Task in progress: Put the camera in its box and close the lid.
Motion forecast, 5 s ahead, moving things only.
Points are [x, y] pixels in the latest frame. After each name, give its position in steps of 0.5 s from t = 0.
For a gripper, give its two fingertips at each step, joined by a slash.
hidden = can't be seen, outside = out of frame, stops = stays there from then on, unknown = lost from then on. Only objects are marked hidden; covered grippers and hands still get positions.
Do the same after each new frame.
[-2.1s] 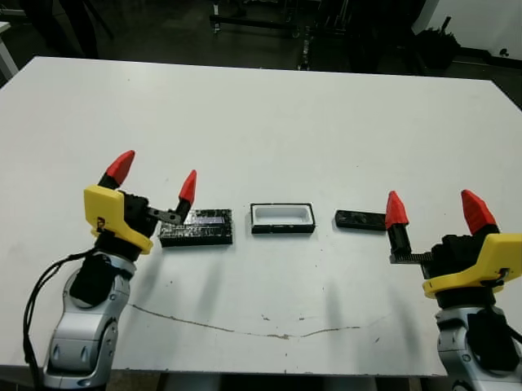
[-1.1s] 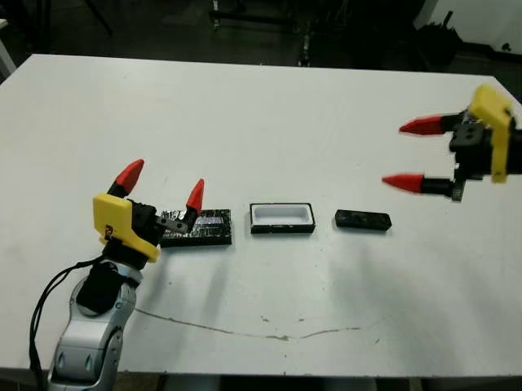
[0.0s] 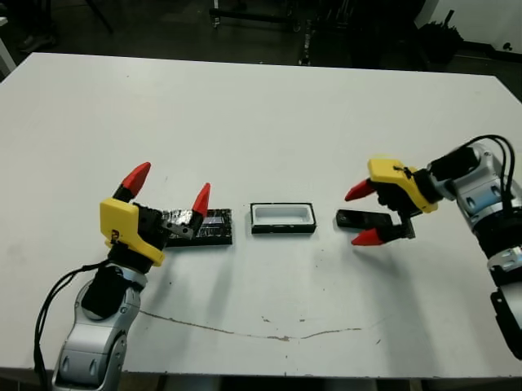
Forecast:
small black camera: [363, 220] [363, 220] [363, 220] [368, 221] [352, 194] [314, 176] [279, 195] [282, 197] [285, 200] [285, 207] [287, 210]
right gripper: [352, 242]/[345, 200] [349, 242]/[346, 205] [345, 231]/[344, 205] [356, 229]/[354, 214] [339, 198]/[342, 181] [304, 179]/[307, 160] [268, 197]/[270, 180] [270, 199]/[272, 183] [272, 202]/[274, 187] [272, 211]/[273, 197] [275, 215]/[275, 198]

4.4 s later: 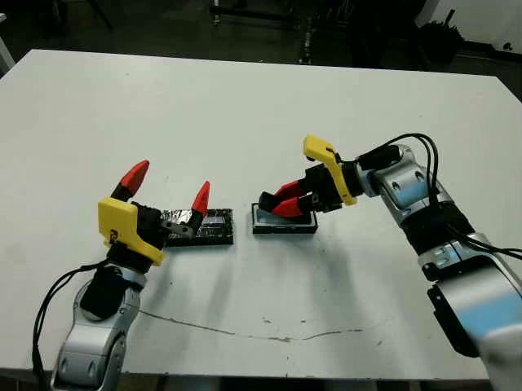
right gripper: [272, 211]/[273, 196] [275, 214]/[275, 198] [278, 219]/[277, 202] [277, 219]/[276, 202] [289, 196]/[301, 173] [302, 173]/[326, 144] [309, 158]/[341, 127] [291, 177]/[313, 156] [274, 197]/[284, 185] [264, 213]/[265, 209] [302, 203]/[305, 199]

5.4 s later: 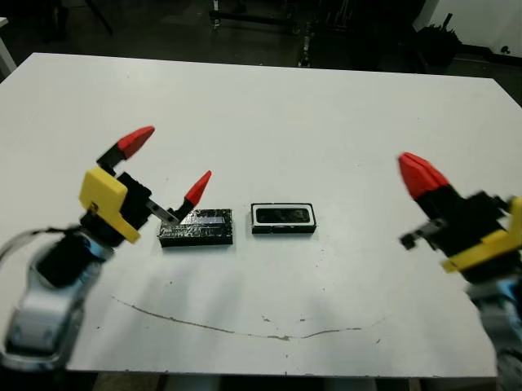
glossy black box lid: [196, 227] [196, 227] [196, 227] [196, 227] [196, 227] [196, 227] [196, 227] [197, 228] [198, 229] [214, 221] [233, 211]
left gripper: [153, 127]/[210, 171] [204, 145]/[213, 207] [209, 192]/[201, 245] [201, 195]/[192, 245] [201, 200]/[191, 249] [198, 204]/[188, 252] [196, 209]/[188, 256] [197, 212]/[191, 251] [198, 214]/[194, 246] [212, 207]/[212, 237] [228, 197]/[234, 226]
right gripper: [400, 157]/[405, 153] [427, 205]/[433, 202] stops

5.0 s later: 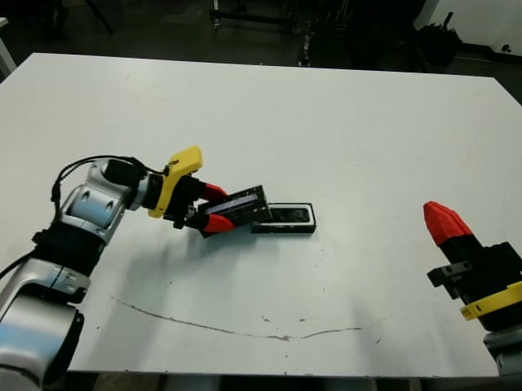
glossy black box lid: [233, 211] [238, 208] [243, 205] [250, 206] [256, 207] [263, 210] [272, 212] [277, 214] [280, 215] [283, 215] [287, 216]
left gripper: [228, 197]/[234, 226] [233, 194]/[240, 223] [239, 192]/[245, 220] [245, 193]/[251, 222] [251, 194]/[257, 224] [260, 196]/[265, 226] [269, 197]/[275, 227] [277, 198]/[282, 229] [280, 199]/[285, 230] [284, 200]/[290, 232] [288, 201]/[294, 233]

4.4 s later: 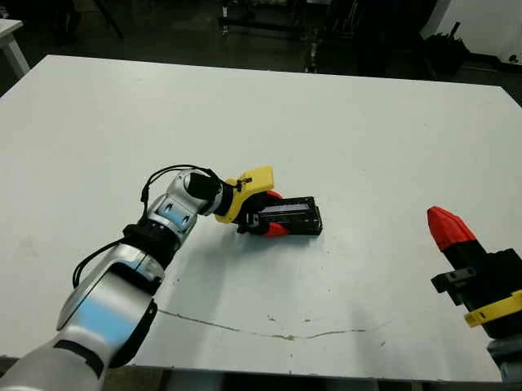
glossy black box lid: [282, 215] [287, 216] [291, 217] [293, 218] [294, 220] [295, 222] [292, 220] [284, 218] stops
left gripper: [284, 200]/[290, 232] [288, 201]/[294, 233] [291, 202]/[298, 234] [296, 199]/[301, 235] [300, 195]/[304, 237] [304, 192]/[307, 239] [297, 195]/[301, 242] [265, 190]/[272, 235] [234, 168]/[249, 207] [273, 150]/[302, 173] [287, 186]/[299, 196]

